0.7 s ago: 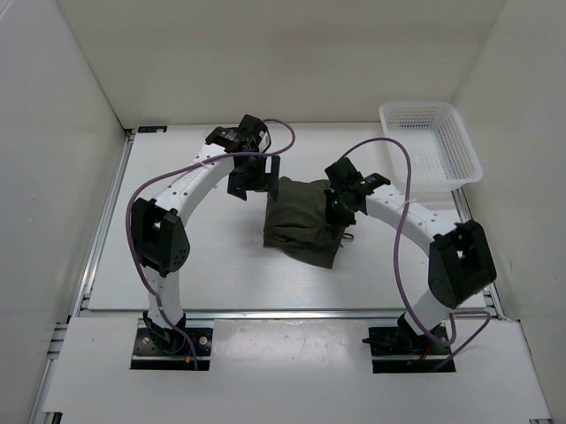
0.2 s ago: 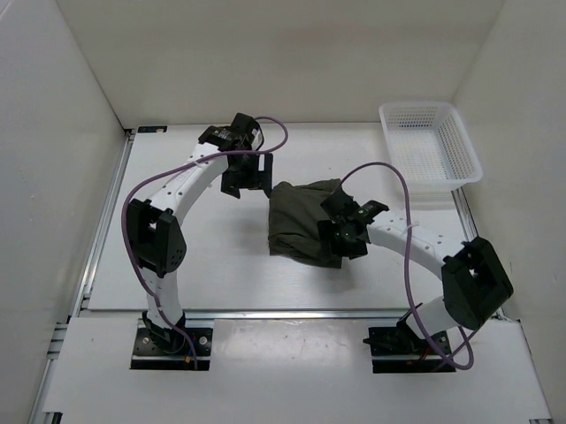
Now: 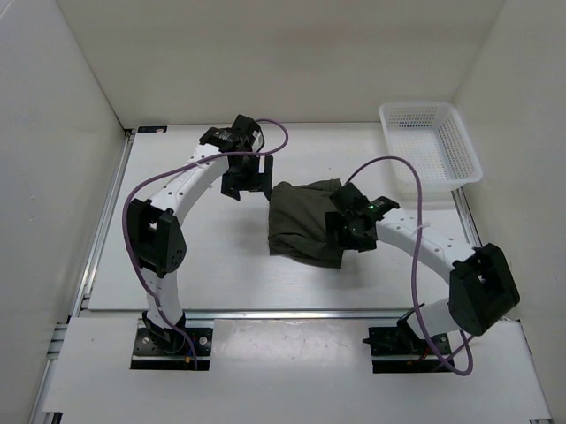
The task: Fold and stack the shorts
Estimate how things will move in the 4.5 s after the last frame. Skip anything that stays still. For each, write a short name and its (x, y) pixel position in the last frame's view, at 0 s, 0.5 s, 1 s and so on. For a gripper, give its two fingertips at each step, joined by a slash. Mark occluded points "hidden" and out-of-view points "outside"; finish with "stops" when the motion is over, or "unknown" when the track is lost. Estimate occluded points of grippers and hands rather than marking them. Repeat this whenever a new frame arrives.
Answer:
dark olive shorts: (308, 223) (308, 223) (308, 223) (308, 223) (308, 216) (309, 212) (309, 211) (306, 207) (299, 198) (304, 198)
robot's left gripper: (241, 198)/(269, 198) (240, 198)/(269, 197) (240, 198)/(269, 197) (240, 198)/(269, 197) (237, 197)/(265, 196) (241, 198)/(269, 197) (275, 218)/(275, 218) (278, 210)/(278, 210) (244, 184)/(249, 182) (197, 180)/(226, 171)
robot's right gripper: (332, 250)/(358, 249) (336, 204)/(359, 211) (337, 201)/(348, 204) (338, 201)/(338, 201) (330, 162)/(330, 162) (327, 170)/(347, 175) (332, 219)/(332, 219) (331, 226)/(331, 226) (300, 199)/(327, 202) (366, 191)/(398, 200)

